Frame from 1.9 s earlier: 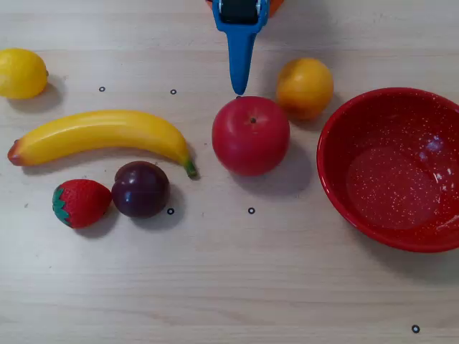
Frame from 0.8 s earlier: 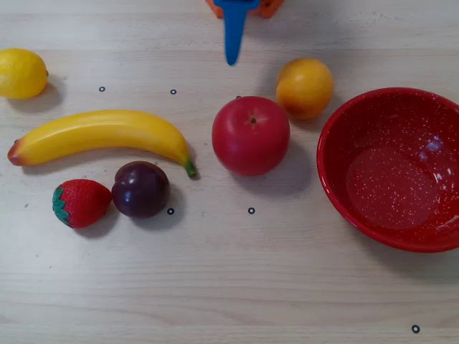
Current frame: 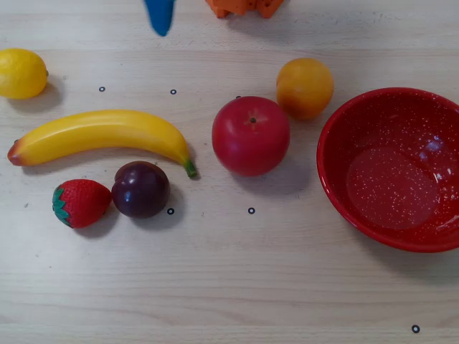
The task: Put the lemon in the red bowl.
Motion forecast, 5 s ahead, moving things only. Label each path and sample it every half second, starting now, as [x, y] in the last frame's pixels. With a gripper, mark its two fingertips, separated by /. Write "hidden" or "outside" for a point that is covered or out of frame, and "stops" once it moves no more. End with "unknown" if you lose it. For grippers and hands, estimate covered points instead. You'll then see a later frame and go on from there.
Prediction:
blue gripper: [164, 34]/[161, 34] [98, 28]/[95, 27] [38, 28]/[33, 28] [5, 28]/[2, 28] [0, 27]/[0, 29] [6, 29]/[0, 40] [20, 33]/[0, 60] [40, 47]/[0, 85] [36, 50]/[0, 90] [31, 57]/[0, 95] [30, 61]/[0, 99]

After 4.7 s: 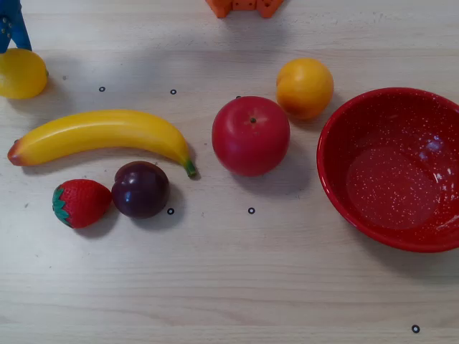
yellow lemon: [18, 73] [18, 73] [18, 72] [18, 69] [14, 58] [38, 25] [160, 3] [289, 47] [389, 126] [417, 164] [426, 187]
blue gripper: [29, 60]/[0, 97] [30, 61]/[0, 100] [31, 61]/[3, 103] [32, 59]/[11, 103] [29, 48]/[8, 93] [50, 21]/[31, 62] [165, 3]/[161, 38] [282, 46]/[306, 76] [367, 124]/[426, 149] [393, 144]/[454, 167] [399, 133]/[445, 150]

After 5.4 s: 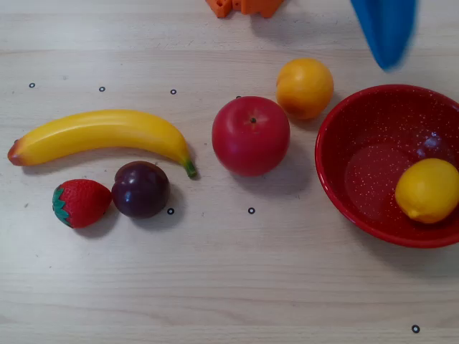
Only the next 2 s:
blue gripper: [385, 68]/[389, 69] [237, 39]/[236, 42] [227, 90]/[226, 92] stops

